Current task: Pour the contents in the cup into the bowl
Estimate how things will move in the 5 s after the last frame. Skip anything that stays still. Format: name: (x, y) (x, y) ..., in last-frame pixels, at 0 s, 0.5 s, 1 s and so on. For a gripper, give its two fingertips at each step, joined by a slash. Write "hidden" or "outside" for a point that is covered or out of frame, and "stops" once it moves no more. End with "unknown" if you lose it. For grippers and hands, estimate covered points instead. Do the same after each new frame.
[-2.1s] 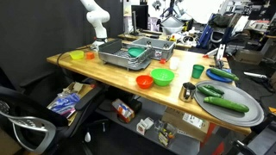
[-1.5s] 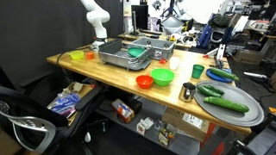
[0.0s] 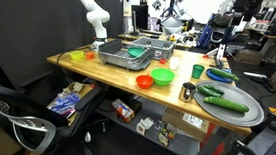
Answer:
gripper: (245, 20)/(235, 24) (245, 20)/(235, 24) (233, 25)/(225, 32) (214, 31)/(206, 35) (210, 33)/(202, 35) (210, 33)/(202, 35) (209, 36)/(200, 39) (200, 41)/(192, 45) (197, 43)/(189, 46) (196, 45)/(189, 48) (191, 53)/(185, 57)

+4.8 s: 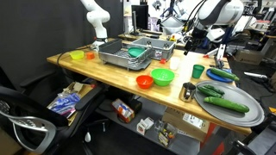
white cup: (174, 63) (174, 63) (174, 63) (174, 63) (174, 63) (174, 63) (174, 63) (173, 62) (173, 59) (175, 56) (176, 57)
gripper: (192, 51)/(186, 54) (189, 54)/(184, 58) (188, 55)/(183, 58) (188, 56)/(182, 60) (186, 60)/(181, 64) (184, 61)/(179, 65) (181, 63)/(179, 65) (180, 64)/(179, 64) (178, 59)/(177, 60) (181, 55)/(181, 56) (183, 57)/(183, 58)

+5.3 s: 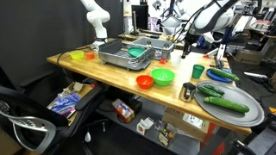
white cup: (176, 59) (176, 59) (176, 59) (178, 61) (180, 63) (182, 61) (178, 60) (174, 61) (172, 61) stops
small beige food pieces: hidden hidden hidden hidden hidden hidden (177, 60) (172, 61) (169, 62) (167, 63) (168, 64)
gripper: (183, 57)/(183, 58) (182, 57)/(182, 58) (184, 57)/(184, 58) (186, 60)/(187, 60) (186, 60)/(187, 61) (190, 55)/(191, 56) (183, 54)/(184, 55) (176, 55)/(177, 55) (172, 54)/(173, 54) (168, 55)/(170, 55) (171, 55)/(172, 56)

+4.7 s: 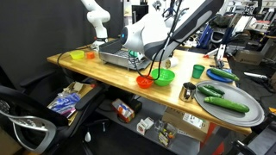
small beige food pieces: (168, 64) (169, 64) (169, 64) (168, 63) (167, 65) (164, 72) (162, 77) stops
gripper: (170, 56)/(171, 56) (171, 55)/(172, 55) (170, 53)/(171, 54) (169, 53)/(170, 53) (168, 52)/(169, 52) (168, 52)/(169, 52) (167, 49)/(168, 49) (168, 47)/(169, 47) stops

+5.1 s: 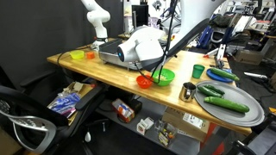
white cup: hidden (172, 46) (172, 48) (172, 53) (168, 58) (162, 61) (159, 62) (161, 64) (162, 66) stops
gripper: (169, 45)/(170, 45) (173, 41)/(174, 41) (176, 44)/(176, 45) (178, 49)/(178, 50) (175, 58)/(175, 59) (167, 63)/(167, 63) (168, 63)/(168, 64) (172, 63)/(171, 63) (172, 62)/(170, 66) (179, 54)/(175, 61) (180, 49)/(177, 57)

